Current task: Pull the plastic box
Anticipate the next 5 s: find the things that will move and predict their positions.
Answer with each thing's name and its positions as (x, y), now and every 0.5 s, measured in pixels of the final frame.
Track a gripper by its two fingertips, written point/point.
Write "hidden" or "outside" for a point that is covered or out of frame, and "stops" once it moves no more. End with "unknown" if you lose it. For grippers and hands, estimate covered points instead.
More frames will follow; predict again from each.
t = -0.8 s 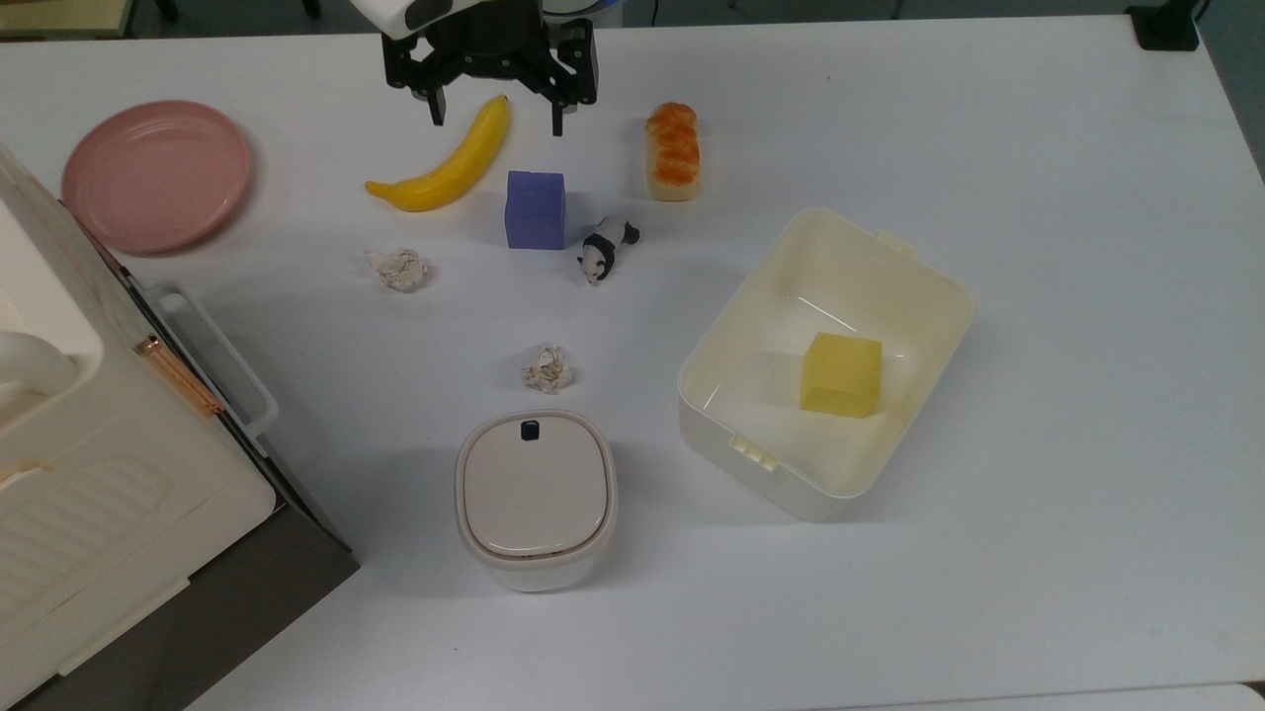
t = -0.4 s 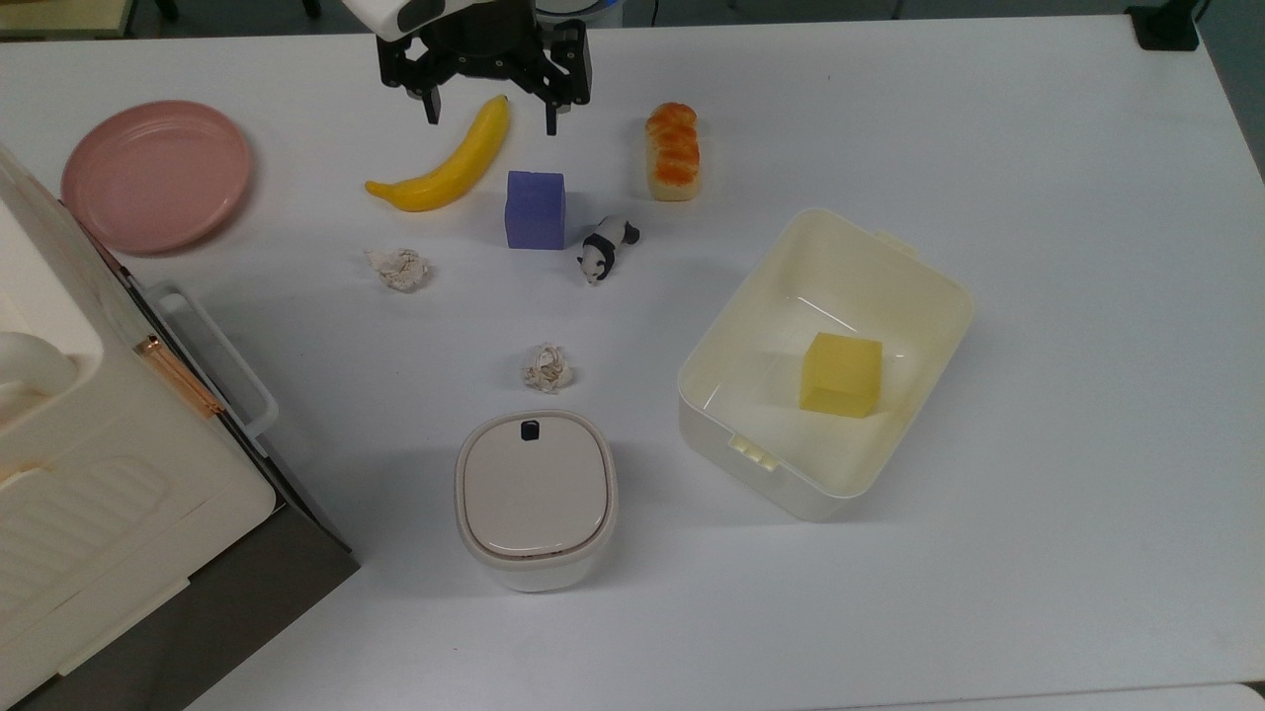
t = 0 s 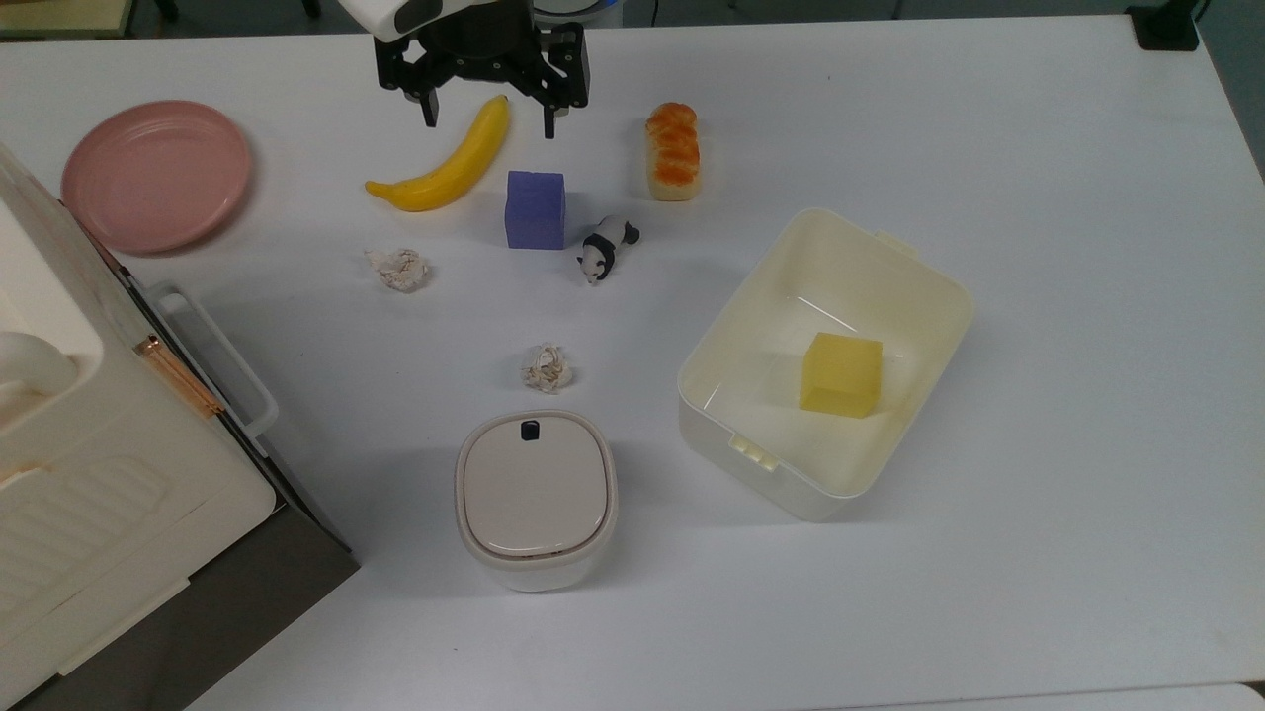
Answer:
translucent plastic box: (824, 363) (824, 363) (824, 363) (824, 363) (824, 363) (824, 363) (824, 363) (824, 363) (817, 356) (787, 338) (763, 327)
yellow cube: (842, 375) (842, 375) (842, 375) (842, 375) (842, 375) (842, 375) (842, 375) (842, 375) (836, 368) (806, 348) (786, 337)
gripper: (439, 120)/(546, 131) (440, 121)/(546, 133) (443, 130)/(547, 139) (447, 149)/(551, 156) (538, 210)/(640, 193) (659, 272)/(739, 231) (730, 321)/(799, 274) (733, 345)/(791, 292) (719, 345)/(765, 283) (687, 331)/(727, 263) (646, 298)/(691, 229)

